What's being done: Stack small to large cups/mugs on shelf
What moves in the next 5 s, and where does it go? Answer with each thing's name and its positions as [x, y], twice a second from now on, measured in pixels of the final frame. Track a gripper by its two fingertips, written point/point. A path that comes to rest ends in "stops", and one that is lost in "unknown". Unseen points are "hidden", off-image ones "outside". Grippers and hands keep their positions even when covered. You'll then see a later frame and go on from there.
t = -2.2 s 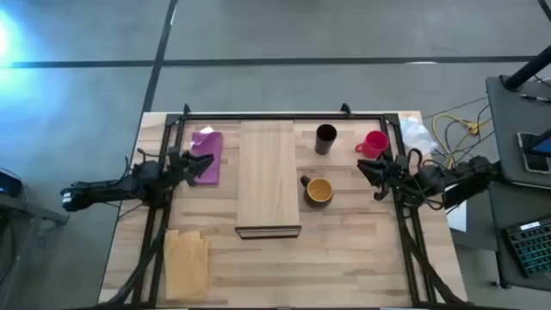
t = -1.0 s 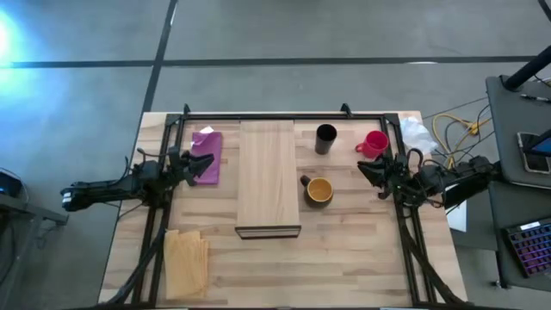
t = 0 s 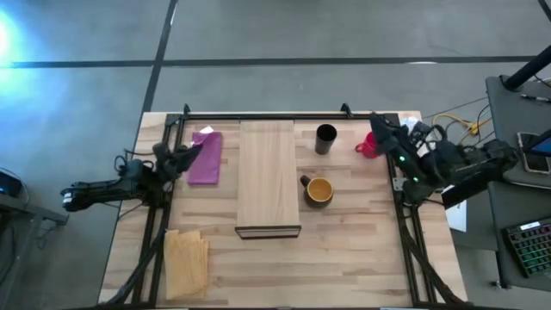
tall black cup: [325, 139] [325, 139] [325, 139] [325, 139] [325, 139] [325, 139] [325, 134] [307, 132] [285, 131] [275, 127] [268, 127]
robot's left gripper: [203, 145]/[201, 147] [195, 138]/[192, 139] [205, 143]/[204, 147] [215, 152]/[216, 156] [216, 154]/[217, 157] [216, 154]/[217, 157] [215, 153]/[217, 157] [216, 154]/[217, 157] [214, 144]/[215, 148] [244, 133]/[244, 135] [253, 127]/[253, 127]
robot's right gripper: [366, 111]/[368, 111] [353, 125]/[357, 125] [346, 120]/[351, 120] [331, 127]/[342, 124] [332, 134]/[343, 130] [334, 132]/[334, 131] [334, 128]/[334, 128] [322, 116]/[322, 116] [297, 120]/[297, 120] [287, 115]/[287, 115] [280, 117]/[280, 117]

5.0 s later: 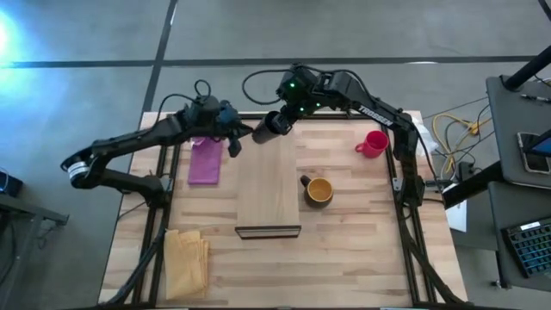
robot's left gripper: [253, 127]/[253, 127] [257, 131]/[257, 131] [256, 133]/[256, 133] [255, 133]/[255, 133] [254, 135]/[254, 135] [240, 141]/[240, 141] [222, 151]/[222, 151] [224, 155]/[224, 155] stops
robot's right gripper: [280, 117]/[280, 117] [275, 114]/[275, 114] [269, 120]/[269, 120] [271, 113]/[272, 112] [269, 112]/[271, 110] [310, 112]/[313, 108] [361, 131]/[367, 130] [344, 170]/[354, 168] [335, 183]/[344, 181] [328, 188]/[336, 185] [338, 189]/[338, 189]

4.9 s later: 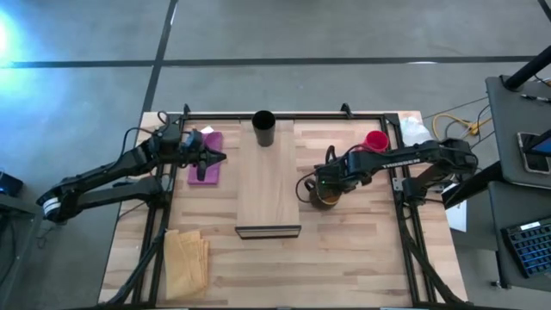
black mug with yellow interior: [324, 195] [328, 193] [314, 163] [286, 168] [267, 171] [265, 168] [266, 164] stops
robot's left gripper: [226, 155]/[226, 155] [226, 155]/[226, 155] [228, 155]/[228, 155] [229, 146]/[229, 146] [234, 149]/[234, 149] [237, 151]/[237, 151] [241, 160]/[241, 160] [246, 164]/[246, 164] stops
robot's right gripper: [336, 190]/[338, 189] [342, 184]/[342, 184] [330, 152]/[330, 152] [289, 153]/[289, 153] [275, 156]/[275, 156] [273, 154]/[274, 153] [274, 151]/[276, 149] [271, 150]/[273, 147] [273, 147]/[274, 145] [281, 146]/[282, 143] [286, 147]/[288, 144]

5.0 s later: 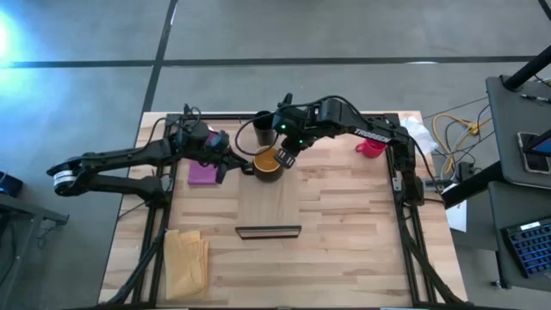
robot's left gripper: [248, 161]/[248, 161] [240, 157]/[240, 157] [241, 158]/[241, 158] [233, 157]/[233, 157] [230, 159]/[230, 159] [236, 162]/[236, 162] [238, 162]/[238, 162] [238, 159]/[238, 159] [238, 159]/[238, 159] [237, 159]/[237, 159] [225, 161]/[225, 161]
robot's right gripper: [286, 147]/[288, 144] [288, 155]/[289, 153] [285, 161]/[287, 159] [315, 141]/[317, 139] [362, 145]/[365, 144] [364, 149]/[372, 146] [367, 150]/[375, 147] [372, 151]/[374, 151] [363, 155]/[363, 155] [333, 172]/[333, 172] [294, 189]/[294, 189]

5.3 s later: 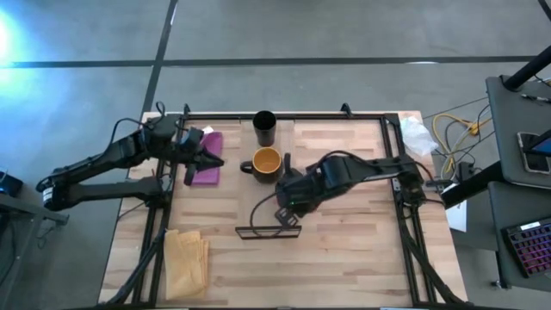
robot's left gripper: [223, 162]/[223, 162] [221, 176]/[221, 176] [220, 209]/[220, 209] [241, 229]/[241, 229] [249, 216]/[249, 216] [245, 208]/[245, 208] [249, 212]/[249, 212] [249, 212]/[249, 212] [249, 213]/[249, 213] [249, 215]/[249, 215] [224, 206]/[224, 206]
robot's right gripper: [294, 207]/[294, 207] [276, 214]/[276, 214] [263, 219]/[263, 219] [261, 216]/[261, 216] [263, 217]/[264, 217] [265, 212]/[265, 212] [262, 213]/[262, 213] [262, 218]/[265, 214] [260, 219]/[264, 215] [261, 208]/[265, 203] [281, 183]/[284, 178]

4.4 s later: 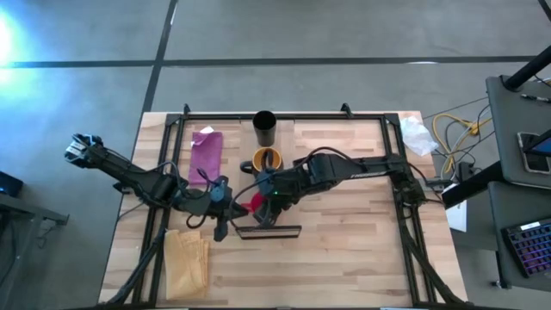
robot's left gripper: [249, 213]/[249, 213] [236, 216]/[236, 216] [153, 209]/[153, 209] [194, 200]/[194, 200] [204, 151]/[204, 151] [194, 159]/[194, 159] [211, 171]/[211, 171] [216, 177]/[216, 177] stops
robot's right gripper: [261, 212]/[265, 207] [271, 189]/[275, 183] [299, 196]/[296, 188] [263, 215]/[261, 210] [311, 160]/[311, 157] [335, 158]/[335, 155] [350, 171]/[349, 168] [347, 183]/[347, 180] [348, 174]/[348, 171] stops

